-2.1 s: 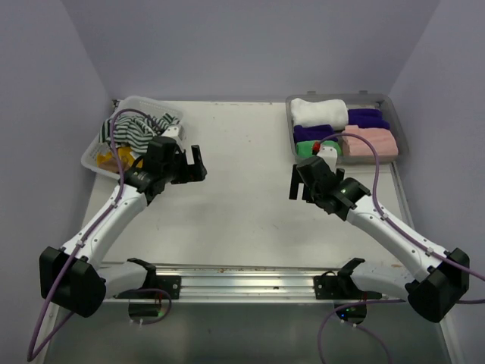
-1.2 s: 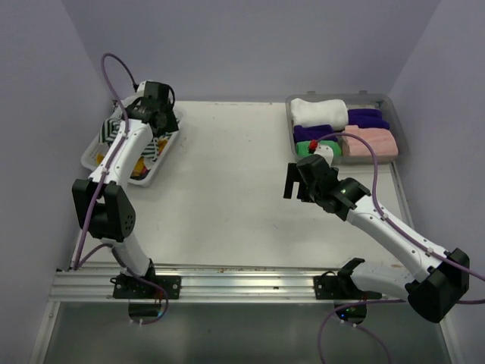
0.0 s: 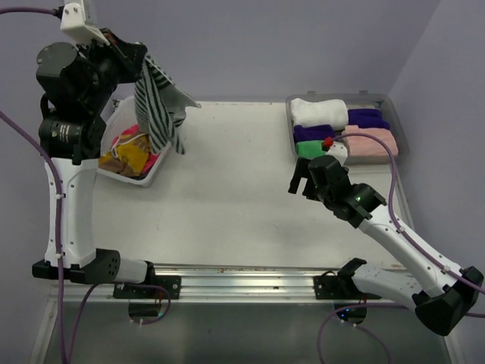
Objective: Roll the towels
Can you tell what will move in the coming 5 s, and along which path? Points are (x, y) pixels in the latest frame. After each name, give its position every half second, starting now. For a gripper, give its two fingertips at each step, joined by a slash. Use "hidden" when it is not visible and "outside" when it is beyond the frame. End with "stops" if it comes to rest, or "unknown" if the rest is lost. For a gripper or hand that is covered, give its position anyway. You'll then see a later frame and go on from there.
green and white striped towel: (161, 105) (207, 147) (235, 172) (239, 180) (244, 188) (245, 190) (249, 188) (253, 180) (262, 189) (268, 204) (268, 204)
robot's left gripper: (145, 46)/(145, 46) (230, 96)/(230, 96) (288, 158)/(288, 158) (287, 168)/(300, 169) (207, 153)/(228, 148) (198, 195)/(214, 192) (211, 187)/(211, 187) (197, 121)/(197, 121) (232, 183)/(240, 183) (188, 190)/(206, 185) (177, 231)/(196, 224)
robot's right gripper: (292, 182)/(319, 187) (297, 184)/(324, 190) (308, 190)/(335, 198) (309, 194)/(336, 202) (291, 210)/(317, 215) (295, 216)/(307, 218) (305, 206)/(305, 206) (348, 154)/(348, 154) (338, 153)/(347, 154) (318, 177)/(339, 182) (311, 202)/(331, 208)

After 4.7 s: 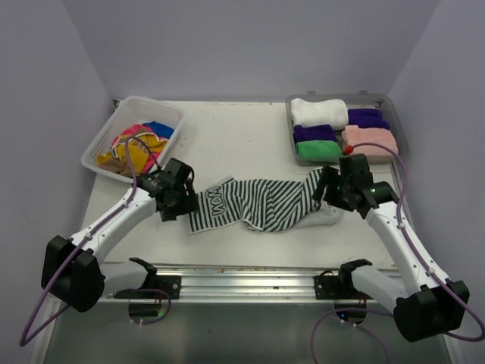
green and white striped towel: (268, 204) (268, 204) (268, 202) (268, 201) (258, 191) (257, 165) (254, 182) (244, 193) (238, 193) (238, 193) (246, 187)
robot's left gripper: (177, 218)/(196, 211) (181, 235)/(198, 229) (193, 197)/(193, 197) (191, 185)/(191, 185) (191, 170)/(191, 170) (157, 110)/(157, 110) (172, 197)/(172, 197) (151, 177)/(151, 177) (145, 170)/(145, 170) stops
robot's right gripper: (314, 196)/(333, 202) (311, 202)/(330, 209) (305, 218)/(324, 225) (297, 221)/(313, 228) (310, 208)/(310, 208) (358, 143)/(358, 143) (334, 206)/(351, 215) (323, 224)/(339, 234) (316, 234)/(332, 245) (316, 237)/(329, 249) (321, 242)/(322, 243)

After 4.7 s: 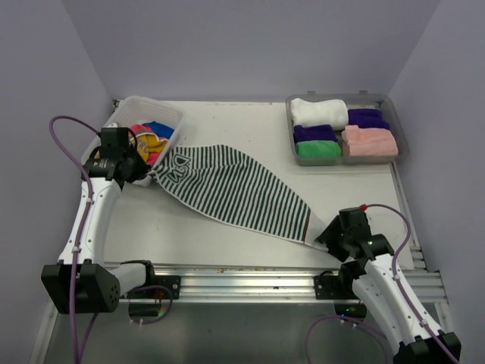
green and white striped towel: (238, 193) (252, 182) (266, 171) (279, 159) (269, 212) (256, 222) (257, 209) (262, 195) (261, 200) (261, 204) (261, 205)
robot's left gripper: (146, 170)/(146, 170) (147, 170)/(147, 170) (144, 127)/(144, 127) (123, 105)/(123, 105) (111, 127)/(111, 127) (163, 173)/(163, 173) (166, 156)/(166, 156) (169, 155)/(169, 155) (161, 171)/(161, 171) (158, 190)/(158, 190) (157, 198)/(157, 198)
robot's right gripper: (316, 240)/(328, 250) (325, 238)/(325, 238) (363, 159)/(363, 159) (444, 156)/(444, 156) (450, 185)/(450, 185) (359, 187)/(359, 187) (355, 161)/(355, 161) (358, 153)/(358, 153) (362, 191)/(362, 191) (361, 210)/(361, 210) (360, 214)/(361, 214)

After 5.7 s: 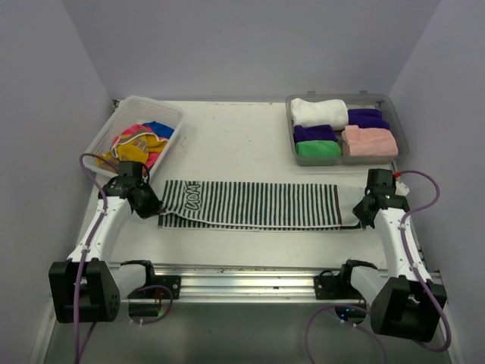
robot's left gripper: (161, 211)/(161, 211) (161, 214)/(161, 214) (160, 212)/(160, 212) (150, 200)/(164, 189) (180, 191)/(193, 185) (181, 192)/(193, 187) (179, 188)/(192, 183) (178, 199)/(191, 194) (183, 197)/(196, 193) (186, 212)/(198, 208) (185, 213)/(198, 208)
robot's right gripper: (361, 218)/(361, 219) (360, 222)/(360, 222) (360, 222)/(360, 222) (353, 196)/(365, 207) (342, 188)/(345, 190) (344, 186)/(346, 187) (345, 192)/(347, 194) (346, 196)/(348, 197) (352, 191)/(354, 193) (351, 190)/(358, 195) (348, 186)/(356, 192)

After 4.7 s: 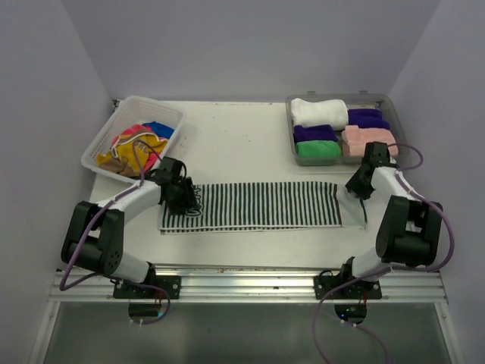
green and white striped towel: (263, 206) (262, 205) (261, 205) (260, 209) (257, 216) (257, 216) (257, 216) (257, 216) (257, 216) (256, 216) (261, 214)
robot's left gripper: (186, 213)/(198, 208) (184, 213)/(197, 209) (184, 212)/(197, 208) (181, 212)/(194, 208) (173, 203)/(186, 198) (166, 191)/(178, 186) (167, 191)/(179, 186) (172, 193)/(184, 188) (168, 186)/(182, 180) (169, 199)/(183, 194) (175, 209)/(188, 204)
robot's right gripper: (350, 191)/(356, 196) (352, 181)/(358, 185) (346, 187)/(349, 190) (345, 210)/(347, 212) (350, 212)/(356, 216) (350, 212)/(356, 216) (349, 212)/(356, 217) (348, 212)/(356, 218) (344, 214)/(354, 221) (340, 221)/(349, 227) (347, 220)/(347, 220)

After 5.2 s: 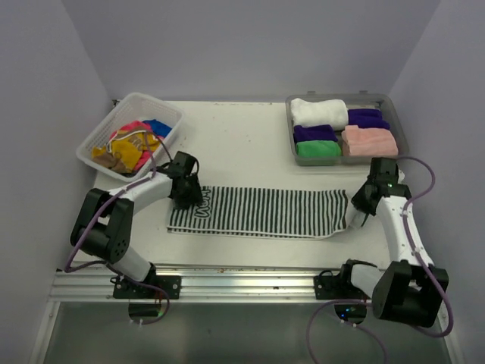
green and white striped towel: (266, 212) (287, 209) (279, 209) (267, 212) (263, 213) (263, 212) (263, 212) (263, 212) (261, 212) stops
robot's left gripper: (189, 208)/(202, 204) (232, 210)/(245, 209) (207, 208)/(218, 205) (212, 211)/(219, 209) (215, 211)/(221, 209) (206, 211)/(213, 209) (203, 189)/(212, 187) (196, 192)/(205, 190) (189, 184)/(199, 182) (197, 191)/(212, 187) (208, 189)/(210, 188)
robot's right gripper: (357, 207)/(357, 207) (350, 173)/(350, 173) (309, 180)/(309, 180) (256, 187)/(256, 187) (233, 196)/(233, 196) (222, 189)/(241, 189) (272, 196)/(276, 197) (244, 204)/(247, 204) (229, 205)/(233, 205) (286, 185)/(293, 187) (302, 186)/(314, 189)

